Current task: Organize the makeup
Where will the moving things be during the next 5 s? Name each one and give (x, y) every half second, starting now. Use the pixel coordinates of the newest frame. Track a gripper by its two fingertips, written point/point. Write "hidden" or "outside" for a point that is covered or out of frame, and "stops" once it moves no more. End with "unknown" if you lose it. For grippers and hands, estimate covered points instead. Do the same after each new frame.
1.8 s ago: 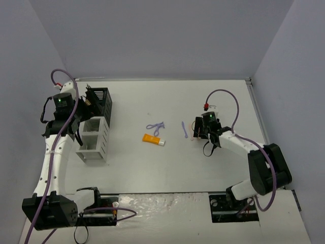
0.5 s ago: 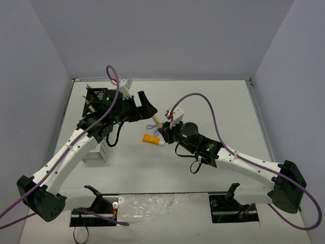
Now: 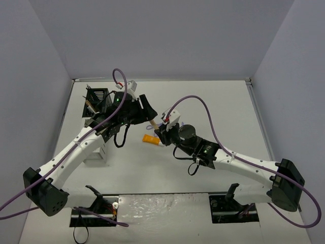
beige makeup tube: (153, 124) (151, 123) (124, 119) (89, 117) (90, 130) (90, 130) (90, 130) (90, 130) hidden hidden hidden
orange tube with white cap: (153, 140) (153, 140) (153, 140) (153, 140) (153, 140) (153, 140) (152, 141) (145, 144) (146, 128) (147, 126) (138, 121)
robot's left gripper: (147, 116)/(156, 114) (151, 115)/(153, 114) (105, 100)/(106, 99) (83, 111)/(85, 110) (74, 116)/(92, 108) (75, 114)/(94, 106) (83, 114)/(100, 107) (104, 116)/(119, 110) (132, 119)/(146, 116) (147, 120)/(149, 119) (137, 113)/(139, 113)
robot's right gripper: (155, 130)/(158, 128) (152, 132)/(161, 125) (154, 134)/(171, 122) (162, 133)/(179, 122) (158, 145)/(172, 133) (155, 148)/(166, 136) (154, 148)/(158, 144) (149, 150)/(153, 145) (148, 135)/(153, 130) (150, 133)/(154, 128) (149, 132)/(165, 119)

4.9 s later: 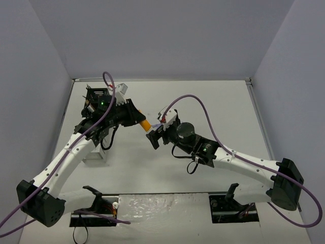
orange tube with white cap: (144, 124) (98, 110) (91, 120) (89, 123) (89, 123) (89, 123) (89, 123) (89, 123) (89, 123) hidden (89, 123)
purple eyelash curler: (156, 128) (156, 128) (156, 128) (156, 128) (156, 128) (156, 128) (156, 128) (156, 128) (156, 127) (155, 124) (153, 119)
robot's left gripper: (142, 117)/(144, 117) (93, 103)/(95, 102) (85, 117)/(87, 116) (76, 119)/(93, 110) (79, 114)/(98, 107) (83, 114)/(102, 108) (84, 114)/(102, 108) (85, 114)/(103, 108) (86, 114)/(104, 109) (93, 114)/(110, 108) (125, 119)/(140, 117)
robot's right gripper: (147, 134)/(162, 120) (166, 126)/(184, 116) (172, 126)/(190, 119) (175, 127)/(193, 120) (171, 129)/(184, 124) (162, 124)/(171, 122) (161, 126)/(168, 124) (162, 125)/(166, 124) (163, 125)/(165, 125) (162, 124)/(163, 124) (160, 113)/(161, 113)

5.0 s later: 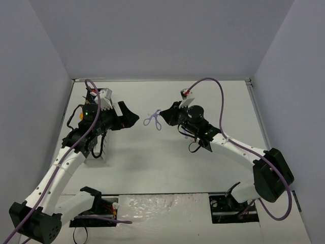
purple eyelash curler: (153, 119) (154, 119) (153, 119) (153, 119) (135, 122) (107, 125) (91, 132) (87, 142) (89, 147) stops
robot's left gripper: (124, 119)/(139, 117) (140, 123)/(151, 123) (147, 121)/(153, 121) (149, 120)/(152, 119) (148, 122)/(149, 121) (113, 117)/(115, 117) (84, 130)/(86, 129) (85, 139)/(86, 138) (80, 144)/(91, 139) (82, 124)/(101, 116) (108, 122)/(125, 119)
robot's right gripper: (161, 112)/(161, 112) (161, 113)/(162, 113) (160, 112)/(161, 112) (161, 113)/(162, 113) (157, 114)/(165, 113) (163, 115)/(178, 113) (174, 118)/(189, 117) (179, 119)/(193, 119) (181, 119)/(195, 119) (186, 125)/(200, 126) (190, 129)/(198, 129)

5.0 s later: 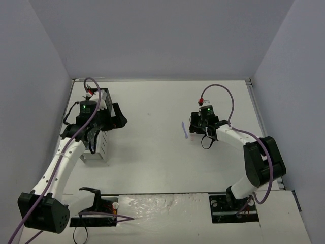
pink makeup spatula: (191, 132) (191, 132) (189, 131) (168, 121) (156, 125) (126, 126) (89, 127) (84, 135) (87, 144) hidden hidden
purple makeup spatula: (184, 130) (184, 130) (184, 130) hidden (184, 130) (184, 130) (184, 130) (184, 130) (184, 130) (181, 130) (172, 129)
robot's left gripper: (108, 123)/(126, 120) (108, 120)/(126, 118) (112, 121)/(129, 118) (141, 120)/(157, 120) (156, 119)/(160, 119) (153, 122)/(154, 122) (85, 117)/(86, 117) (77, 134)/(84, 130) (78, 128)/(97, 120) (111, 120)/(128, 118) (142, 122)/(157, 123)
robot's right gripper: (190, 129)/(198, 129) (189, 135)/(195, 135) (191, 135)/(193, 135) (168, 127)/(170, 125) (156, 130)/(157, 128) (149, 135)/(160, 124) (164, 127)/(181, 119) (177, 128)/(194, 124) (179, 132)/(190, 130) (183, 132)/(184, 131) (163, 127)/(164, 126)

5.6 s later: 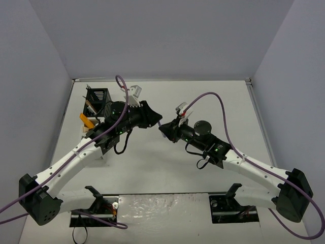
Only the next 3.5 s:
purple makeup spatula: (161, 128) (151, 128) (118, 131) (85, 138) (87, 142) (88, 144) stops
robot's left gripper: (158, 116)/(162, 116) (160, 117)/(161, 117) (97, 117)/(98, 116) (76, 134)/(78, 133) (66, 133)/(86, 124) (53, 114)/(80, 110) (20, 142)/(52, 136) (25, 148)/(56, 140)
robot's right gripper: (160, 127)/(161, 126) (156, 130)/(164, 123) (162, 130)/(177, 119) (170, 129)/(186, 119) (176, 128)/(193, 120) (205, 111)/(228, 109) (237, 114)/(263, 115) (243, 117)/(269, 117)

